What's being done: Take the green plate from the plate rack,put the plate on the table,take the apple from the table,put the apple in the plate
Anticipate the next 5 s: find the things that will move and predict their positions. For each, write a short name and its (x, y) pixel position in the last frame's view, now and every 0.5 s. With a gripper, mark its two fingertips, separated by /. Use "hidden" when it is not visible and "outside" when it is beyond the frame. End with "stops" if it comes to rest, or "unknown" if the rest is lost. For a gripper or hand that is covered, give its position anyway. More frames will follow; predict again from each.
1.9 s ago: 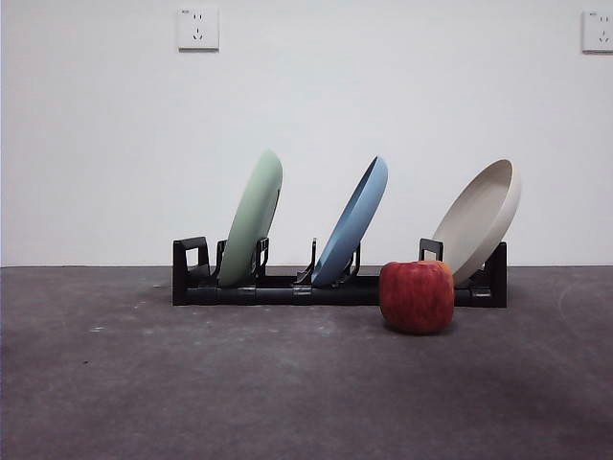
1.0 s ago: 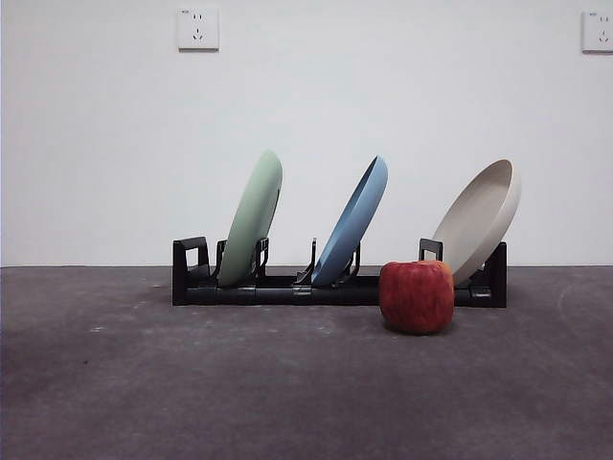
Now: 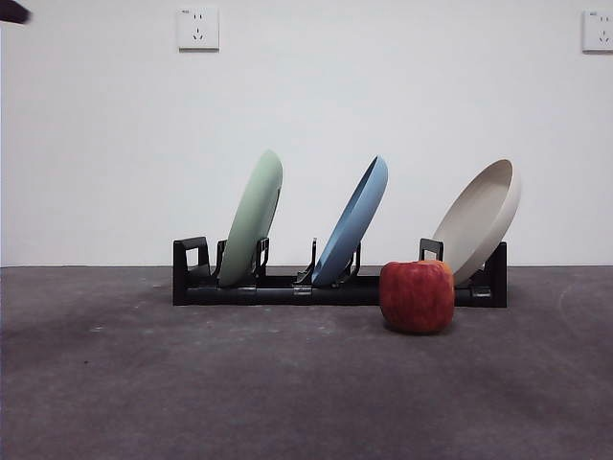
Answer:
green plate: (251, 218) (251, 218) (251, 218) (252, 217) (254, 199) (224, 96) (211, 122) (238, 258) (256, 344) (257, 351) (257, 351)
left gripper: (31, 16)/(75, 0) (201, 94)/(252, 52) (236, 180)/(292, 156) (263, 191)/(280, 187) (265, 164)/(272, 164) (240, 53)/(247, 53) (230, 98)/(238, 97) (238, 261)/(242, 246) (247, 361)/(251, 328) (271, 234)/(296, 203) (297, 65)/(345, 53)

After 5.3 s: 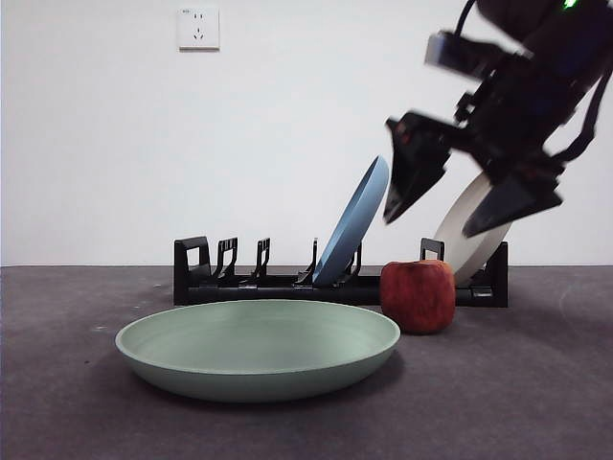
red apple: (417, 297) (417, 297) (414, 292) (363, 188) (272, 311) (263, 315) (266, 317) stops
right gripper: (386, 223)/(465, 236) (372, 282)/(451, 284) (377, 279)/(447, 281) (329, 171)/(399, 182) (226, 297)/(315, 289) (215, 305)/(306, 294) (254, 210)/(346, 222) (284, 136)/(377, 165) outside outside outside

